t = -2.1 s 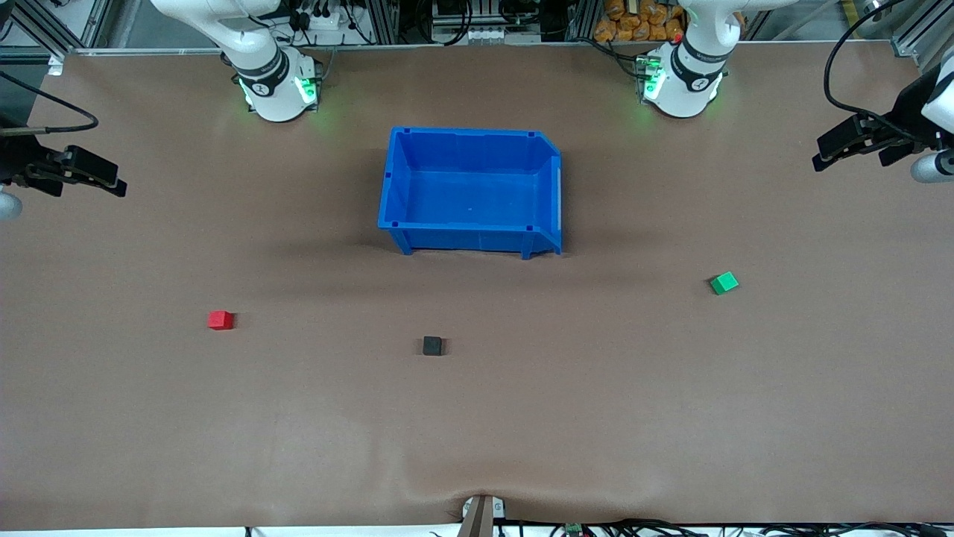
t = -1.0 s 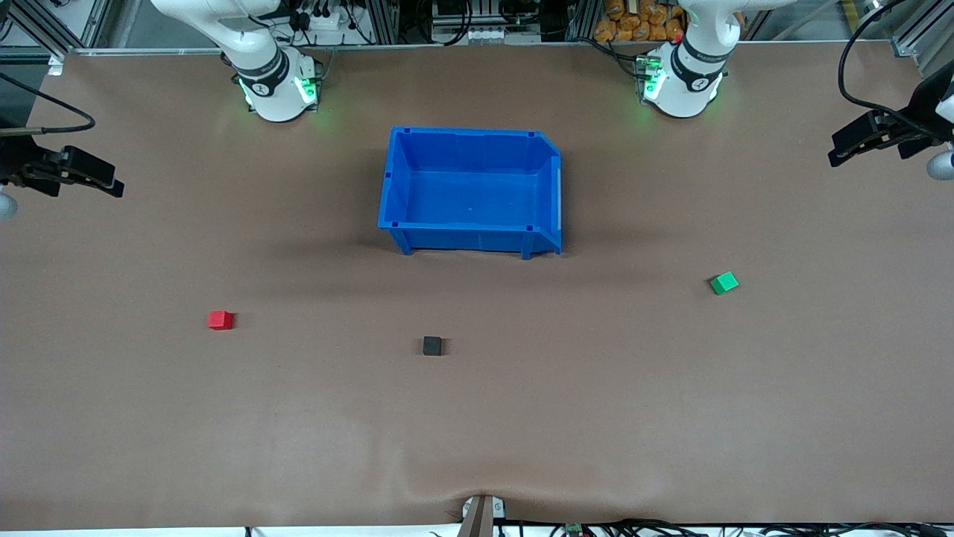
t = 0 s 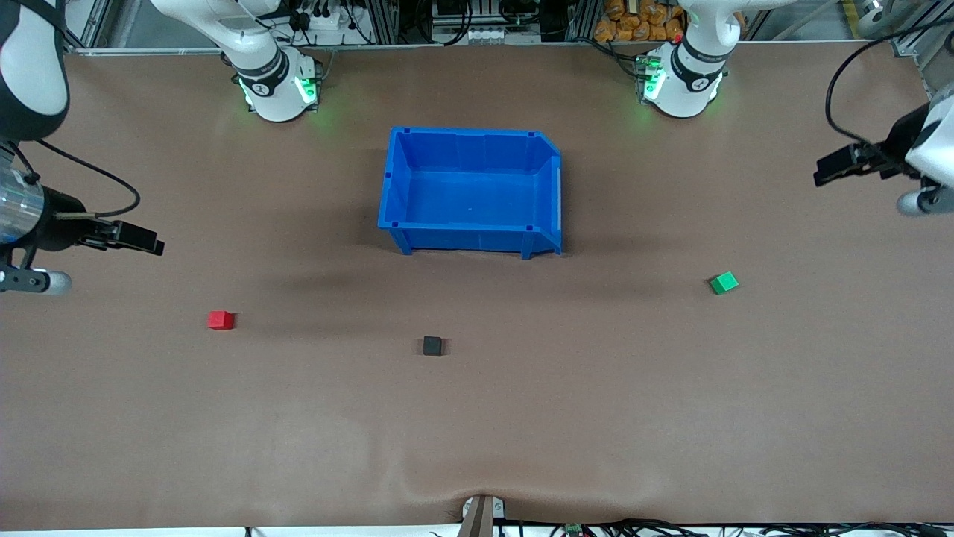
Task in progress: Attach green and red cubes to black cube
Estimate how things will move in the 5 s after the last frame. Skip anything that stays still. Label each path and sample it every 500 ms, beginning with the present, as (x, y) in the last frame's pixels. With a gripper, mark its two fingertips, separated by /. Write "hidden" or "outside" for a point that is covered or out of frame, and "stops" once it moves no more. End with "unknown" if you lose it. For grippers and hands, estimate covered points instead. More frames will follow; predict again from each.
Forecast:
red cube: (221, 321) (221, 321) (221, 321) (221, 321) (221, 321) (221, 321) (221, 321) (217, 325) (201, 335) (188, 343) hidden
robot's left gripper: (822, 187)/(883, 179) (779, 235)/(831, 229) (769, 261)/(816, 255) (748, 292)/(788, 280) (740, 303)/(774, 284) (729, 306)/(758, 286) (724, 302)/(750, 284) (724, 298)/(744, 285) stops
robot's right gripper: (110, 245)/(161, 249) (123, 262)/(172, 269) (144, 287)/(188, 294) (156, 289)/(195, 291) (190, 310)/(228, 309) (197, 315)/(235, 312) (206, 317)/(235, 315) (212, 320)/(228, 317) (182, 338)/(198, 328) (184, 347)/(195, 331) (231, 347)/(234, 330)

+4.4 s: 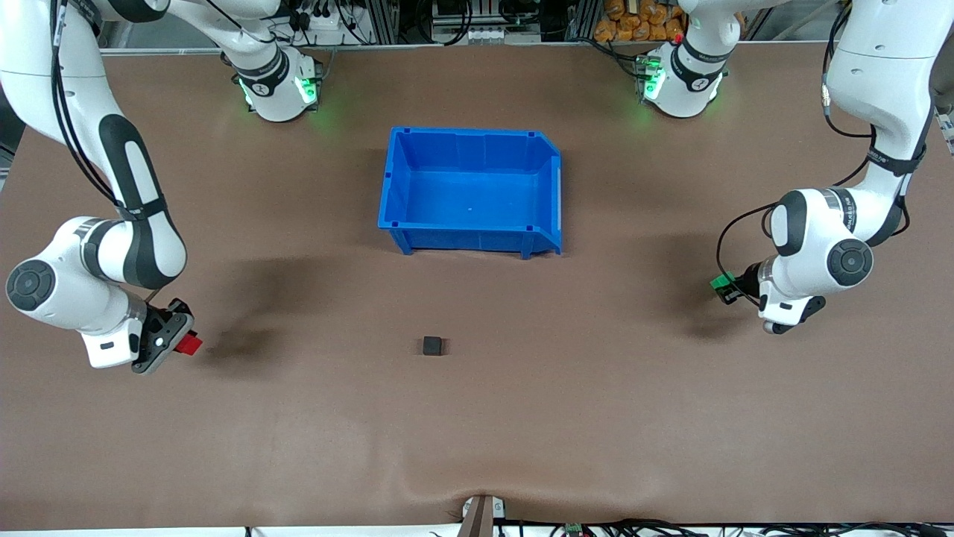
green cube: (723, 283) (726, 291) (729, 298) (742, 301) (739, 298) (740, 298) (741, 297) (741, 297) (744, 295) (741, 291) (694, 302)
black cube: (432, 346) (432, 346) (432, 346) (432, 346) (432, 346) (432, 346) (432, 346) (432, 346) hidden hidden (450, 336)
robot's left gripper: (724, 293)/(737, 285) (726, 297)/(739, 288) (733, 309)/(745, 299) (744, 311)/(757, 301) (742, 309)/(755, 299) (742, 309)/(755, 299) (744, 308)/(758, 298) (744, 308)/(758, 297) (747, 309)/(760, 298) (753, 303)/(767, 292) (686, 313)/(700, 302)
robot's right gripper: (179, 348)/(191, 334) (215, 347)/(221, 330) (293, 342)/(292, 325) (345, 346)/(347, 329) (381, 342)/(384, 326) (389, 354)/(392, 337) (396, 355)/(400, 338) (406, 353)/(410, 337) (434, 341)/(440, 313) (421, 352)/(430, 314) (354, 368)/(372, 327)

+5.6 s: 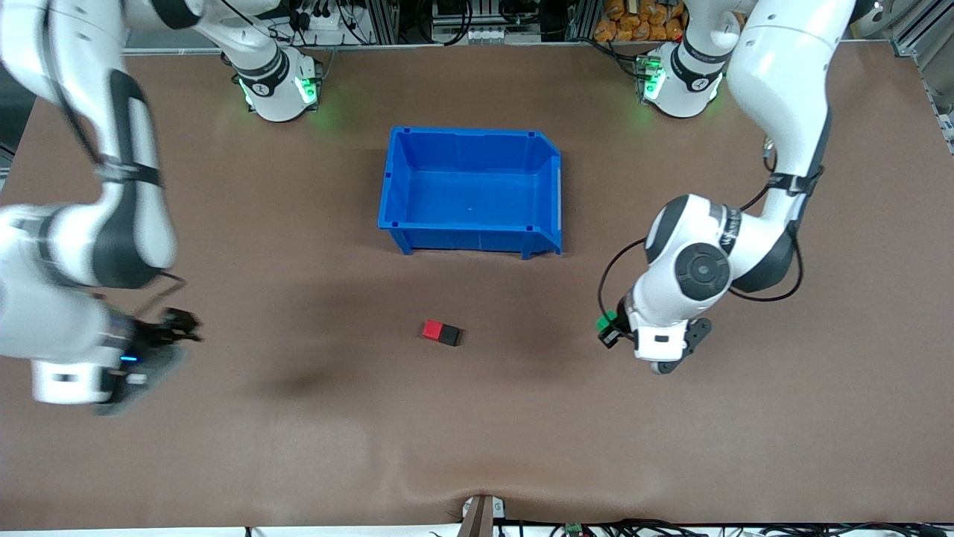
green cube: (608, 322) (536, 324) (502, 331) (478, 338) (471, 343) (468, 342) (465, 337) (464, 335) (466, 333) (474, 331) (480, 331)
robot's left gripper: (612, 335)/(625, 322) (540, 335)/(550, 321) (498, 340)/(506, 325) (485, 346)/(491, 331) (477, 354)/(481, 338) (475, 349)/(479, 334) (472, 345)/(477, 330) (470, 344)/(475, 329) (474, 340)/(478, 324) (483, 340)/(485, 324) (485, 348)/(490, 316)
robot's right gripper: (156, 376)/(199, 339) (41, 308)/(100, 287) (41, 238)/(98, 227) (65, 215)/(121, 209) (56, 204)/(112, 199) (56, 199)/(113, 194) (57, 188)/(114, 185) (54, 184)/(112, 181) (46, 194)/(105, 190) stops

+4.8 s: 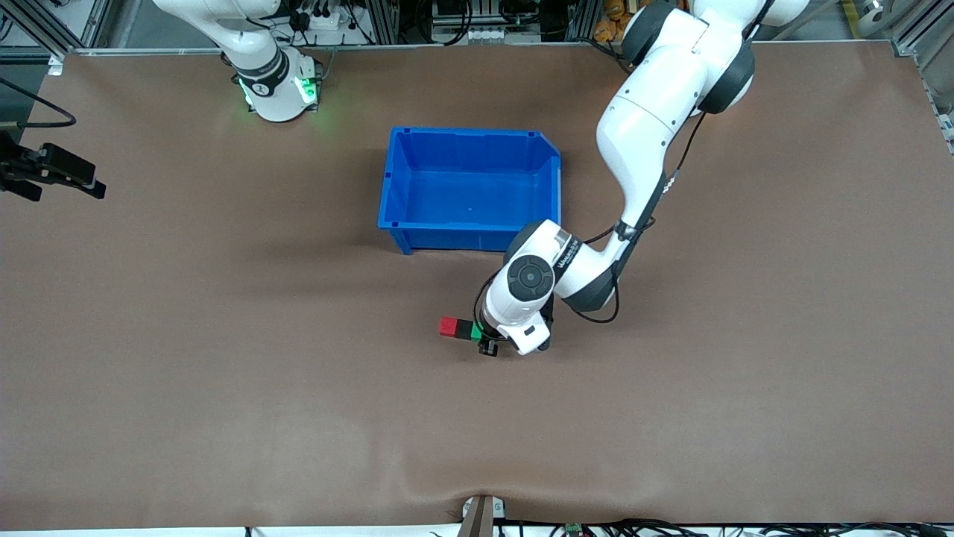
robot's left gripper: (486, 341)/(489, 320) (509, 363)/(513, 321) (584, 368)/(593, 321) (724, 335)/(748, 288) (795, 289)/(837, 254) (851, 238)/(904, 216) (842, 189)/(899, 174) (835, 178)/(896, 171) (831, 172)/(895, 167) (837, 167)/(902, 161) (836, 164)/(901, 159)

